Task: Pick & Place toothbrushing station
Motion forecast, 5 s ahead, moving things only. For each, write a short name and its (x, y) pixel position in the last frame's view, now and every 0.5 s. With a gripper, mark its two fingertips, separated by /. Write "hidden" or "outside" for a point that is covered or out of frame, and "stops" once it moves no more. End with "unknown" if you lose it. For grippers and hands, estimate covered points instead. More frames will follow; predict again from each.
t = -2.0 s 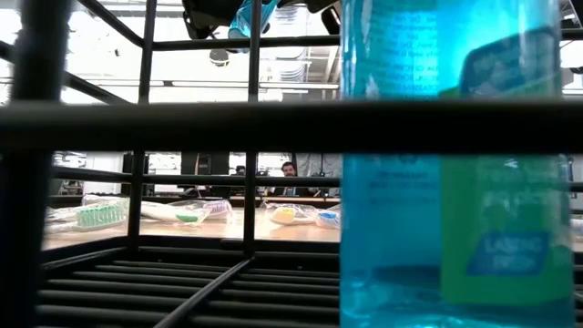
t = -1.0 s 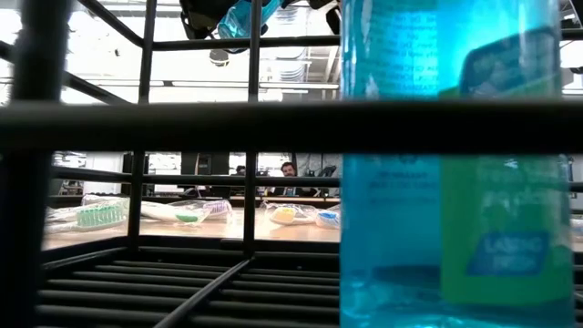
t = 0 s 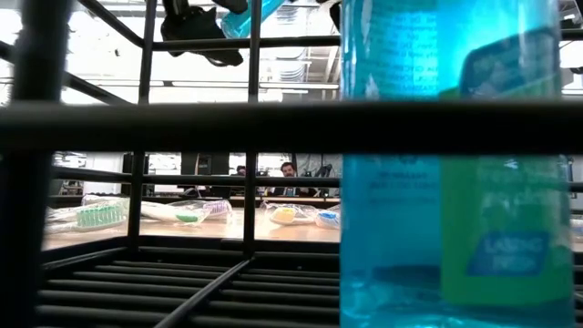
black wire rack: (282, 164) (282, 164) (282, 164) (282, 164) (282, 164) (282, 164) (305, 137) (299, 164) stops
left gripper: (241, 62)/(244, 9) (194, 67)/(189, 14) (147, 72)/(135, 19) (75, 67)/(60, 20) outside outside outside outside outside outside outside

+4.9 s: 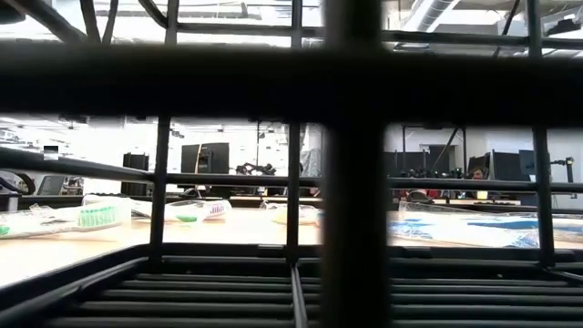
blue mouthwash bottle: hidden hidden (524, 26) (516, 22) (507, 19) (487, 12) (489, 41) (466, 75) (415, 93) (419, 105) (440, 106)

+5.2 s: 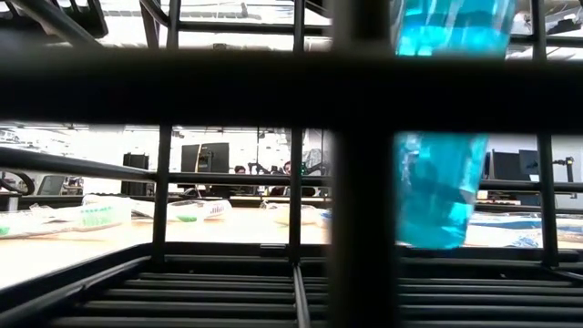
blue mouthwash bottle: (443, 105) (445, 137) (446, 150) stops

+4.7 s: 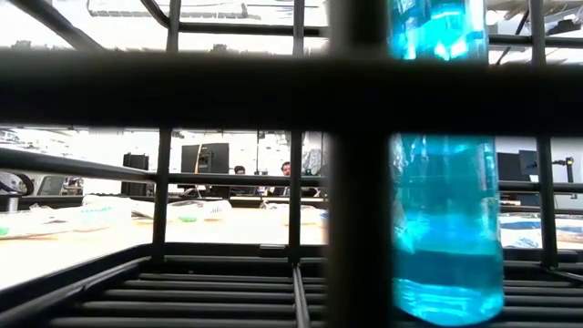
right gripper: outside outside outside outside outside (427, 173)/(481, 173) (427, 197)/(476, 197) (430, 208)/(470, 208) (436, 218)/(462, 218) (443, 219)/(455, 219) (446, 215)/(455, 215)

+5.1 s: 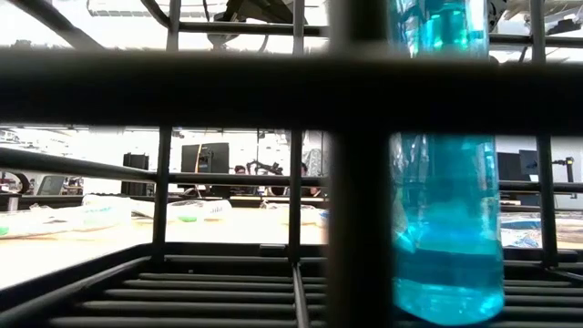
plastic-wrapped toothbrush: (450, 214) (465, 149) hidden hidden hidden hidden hidden hidden hidden hidden hidden
right gripper: (446, 213)/(455, 213) (457, 149)/(466, 149) outside outside outside outside outside outside outside outside outside

